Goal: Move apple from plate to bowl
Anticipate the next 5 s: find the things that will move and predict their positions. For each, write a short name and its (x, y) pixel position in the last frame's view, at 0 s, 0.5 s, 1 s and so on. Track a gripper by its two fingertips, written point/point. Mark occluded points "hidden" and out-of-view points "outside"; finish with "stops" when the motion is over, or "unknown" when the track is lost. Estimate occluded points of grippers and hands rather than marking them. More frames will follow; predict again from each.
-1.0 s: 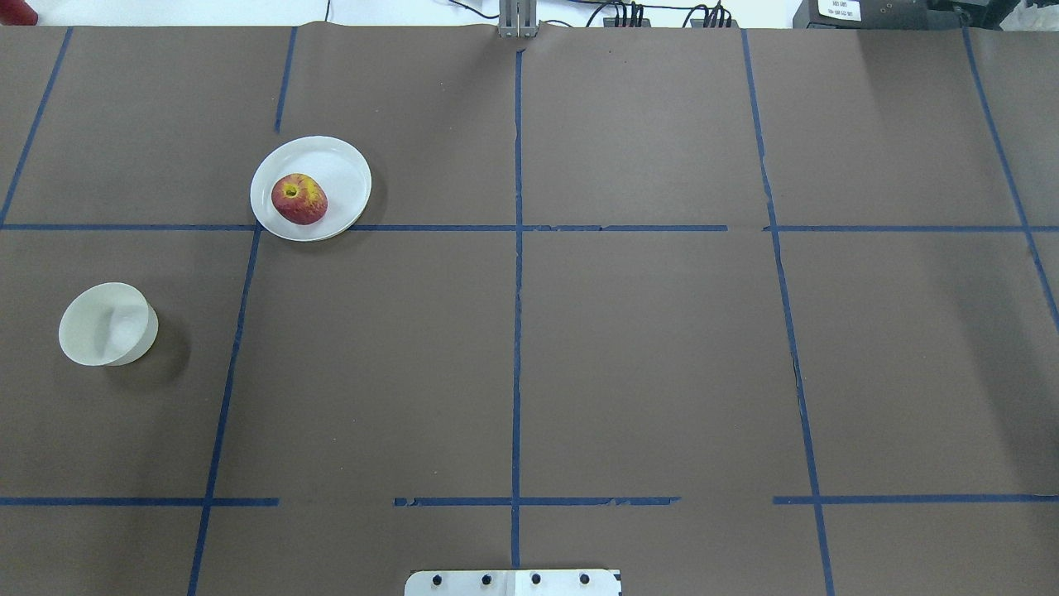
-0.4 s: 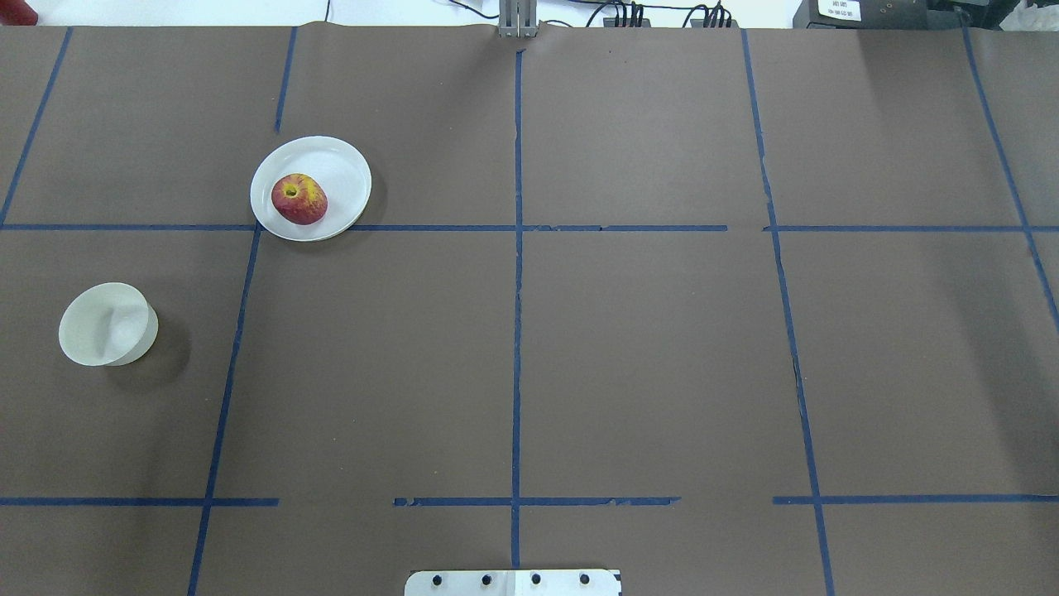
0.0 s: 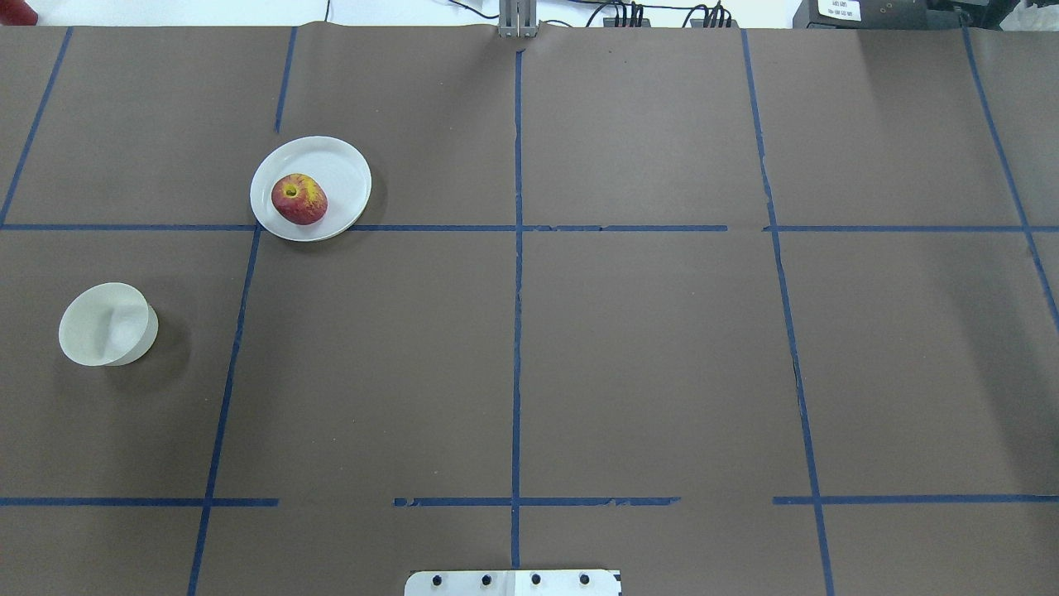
red and yellow apple: (299, 199) (299, 199) (299, 199) (299, 199) (299, 199) (299, 199) (299, 199) (294, 193) (261, 173) (167, 222) (72, 271)
robot's left gripper: outside outside (113, 157)/(178, 163) (210, 156)/(273, 156) (252, 166)/(310, 162) (271, 191)/(328, 188) (275, 201)/(331, 199) (279, 203)/(328, 202) (244, 170)/(288, 167) (159, 199)/(209, 197) (48, 267)/(99, 268)

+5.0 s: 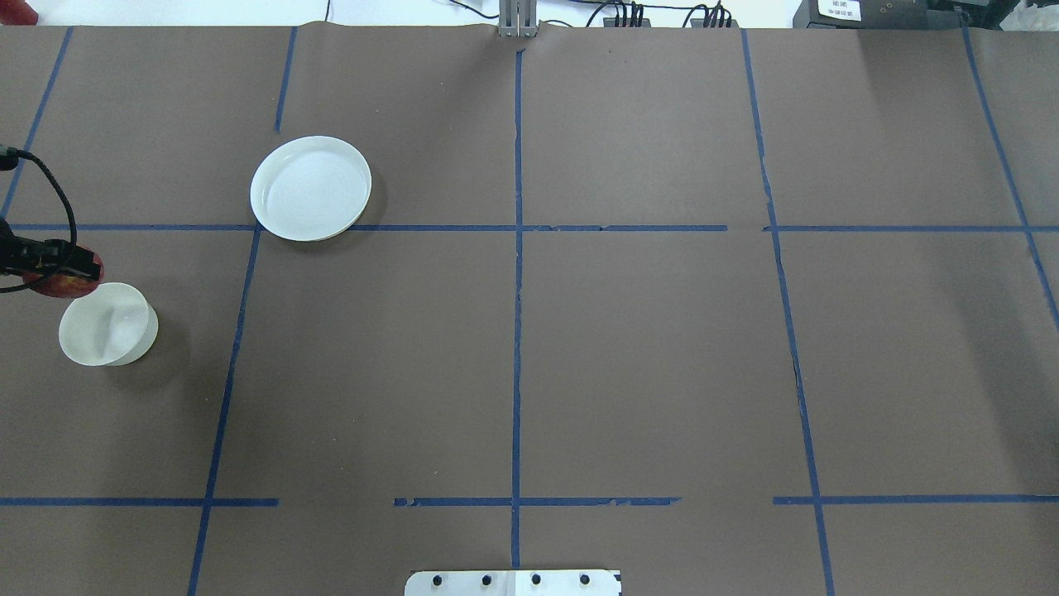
red and yellow apple: (68, 273) (84, 305) (93, 318) (100, 316) (111, 311) stops
robot's left gripper: (47, 269)/(98, 271) (63, 307)/(113, 306) (71, 320)/(119, 320) (71, 318)/(126, 318) (52, 296)/(113, 303) outside/(35, 241) outside outside outside outside outside

